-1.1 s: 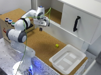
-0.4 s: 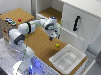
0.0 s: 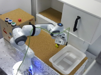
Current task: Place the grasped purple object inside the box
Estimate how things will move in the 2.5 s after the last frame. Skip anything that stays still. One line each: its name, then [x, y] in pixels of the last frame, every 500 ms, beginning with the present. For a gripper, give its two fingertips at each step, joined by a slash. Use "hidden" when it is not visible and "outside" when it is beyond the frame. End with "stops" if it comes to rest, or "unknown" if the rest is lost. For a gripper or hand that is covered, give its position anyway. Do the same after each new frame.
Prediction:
small purple block: [58, 44] [65, 49] [69, 53] [68, 55] stops
gripper: [60, 42]/[58, 41] [68, 47]/[66, 46] [71, 51]/[69, 51] [71, 54]/[69, 53] [72, 52]/[69, 52] [73, 47]/[67, 45]

